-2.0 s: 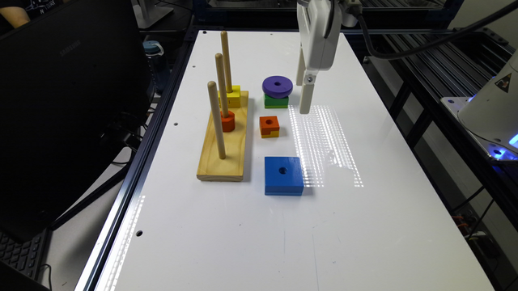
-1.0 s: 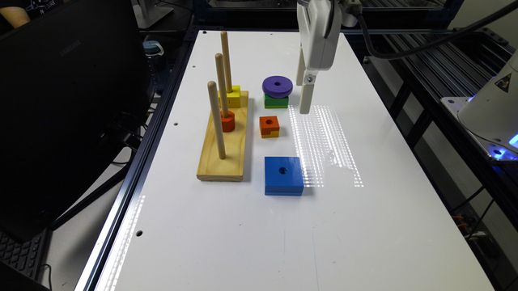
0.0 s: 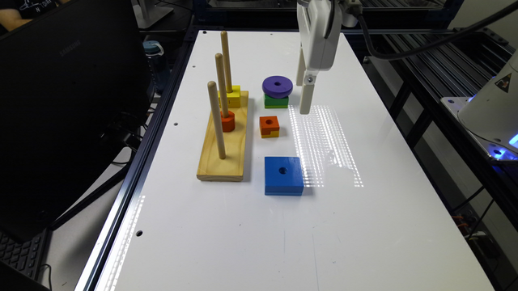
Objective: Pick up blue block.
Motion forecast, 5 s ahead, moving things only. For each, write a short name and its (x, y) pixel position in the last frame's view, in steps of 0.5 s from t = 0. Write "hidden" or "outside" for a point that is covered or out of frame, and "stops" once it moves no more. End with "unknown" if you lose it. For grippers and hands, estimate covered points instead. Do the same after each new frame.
gripper: (302, 89) (303, 94) (303, 104) (298, 116) (297, 124) (296, 127) (289, 135) (288, 142) (286, 150) (278, 147) (274, 155)

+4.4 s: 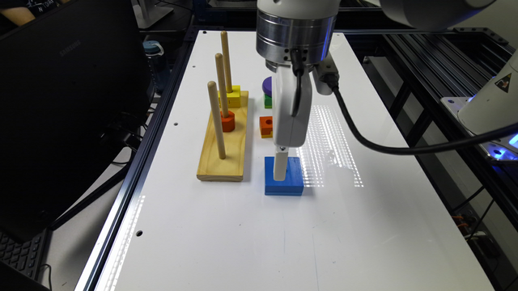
gripper: (279, 147) (276, 154) (275, 157) (275, 161) (275, 162) (272, 168) stops

